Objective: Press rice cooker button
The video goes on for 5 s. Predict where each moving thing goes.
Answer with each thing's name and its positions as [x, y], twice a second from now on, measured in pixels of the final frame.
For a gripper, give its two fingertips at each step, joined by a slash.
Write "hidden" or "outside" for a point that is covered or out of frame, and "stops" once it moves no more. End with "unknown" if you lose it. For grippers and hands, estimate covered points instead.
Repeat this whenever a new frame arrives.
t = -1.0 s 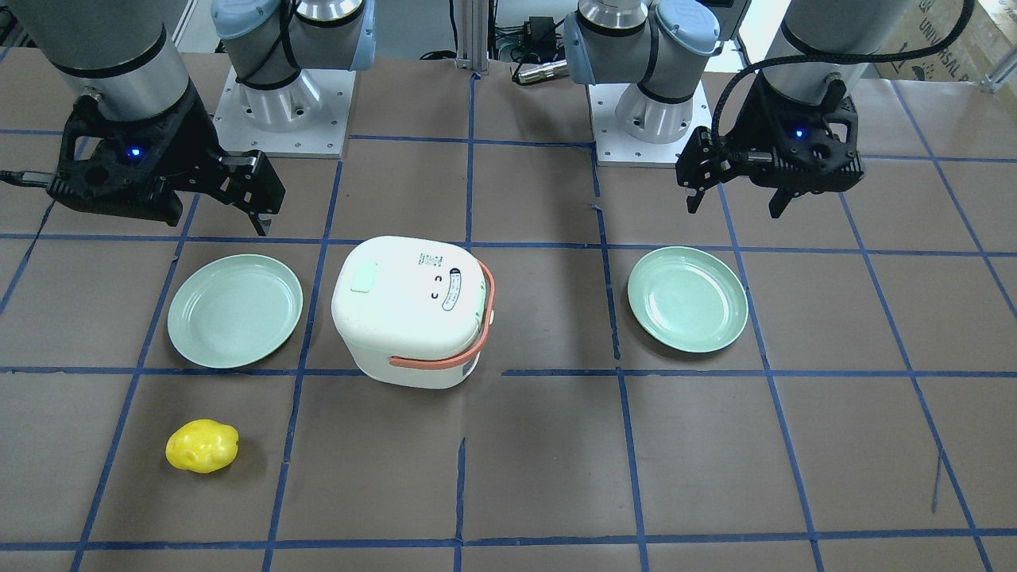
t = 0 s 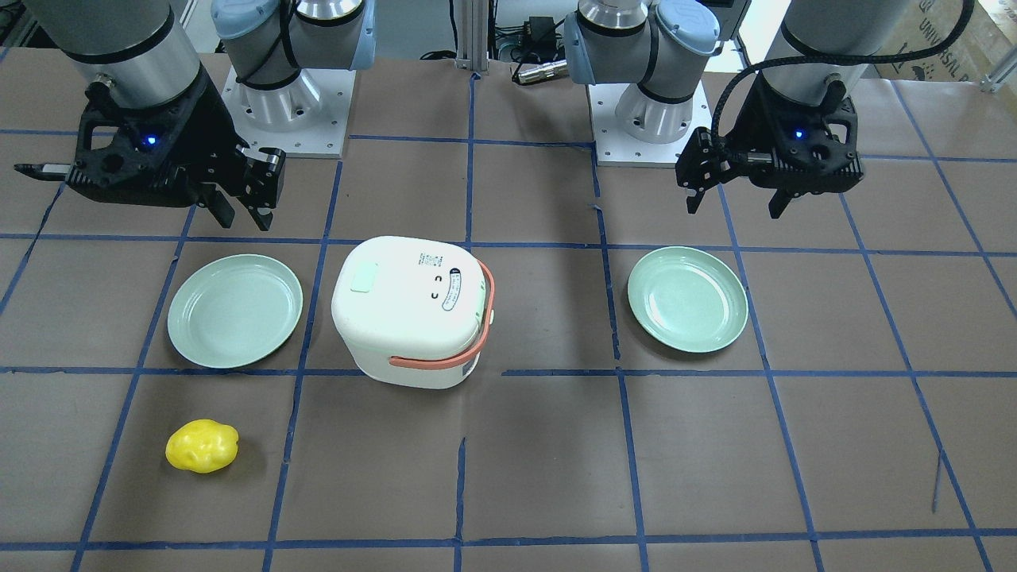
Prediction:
robot's right gripper: [268, 224]/[228, 222] [294, 209]/[290, 208] [346, 229]/[342, 229] [359, 258]/[356, 258] [368, 261]/[365, 261] [369, 271]/[366, 271] [366, 277]/[364, 277] [365, 278]/[362, 277] [366, 276]/[363, 276] [366, 276]/[362, 276] [357, 264]/[352, 263]

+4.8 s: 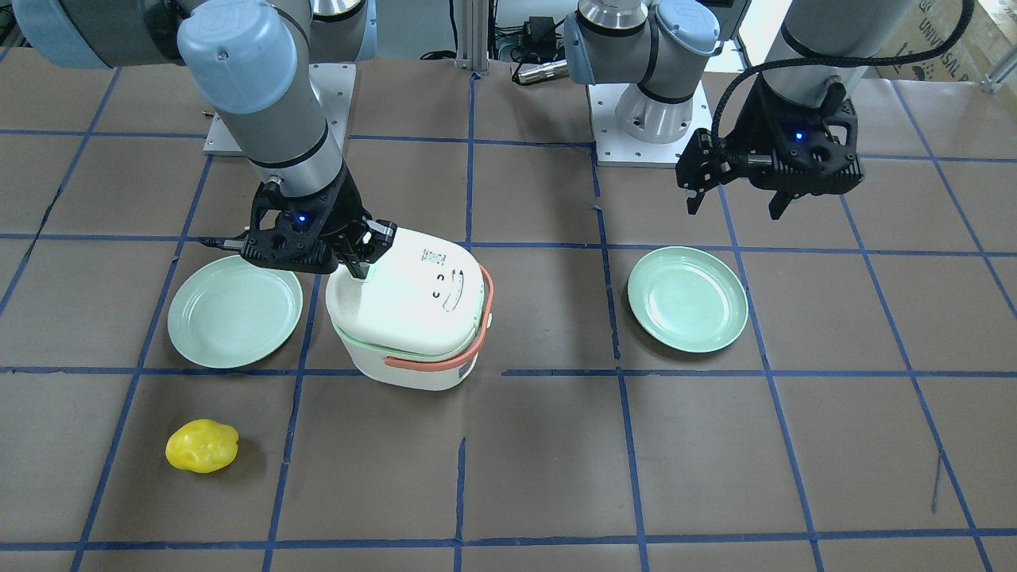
robot's right gripper: [363, 271]/[359, 271] [327, 249]/[320, 249] [278, 238]/[251, 236] [289, 232]/[209, 229] [283, 230]/[200, 230] [272, 219]/[186, 218] [255, 219]/[169, 217] stops

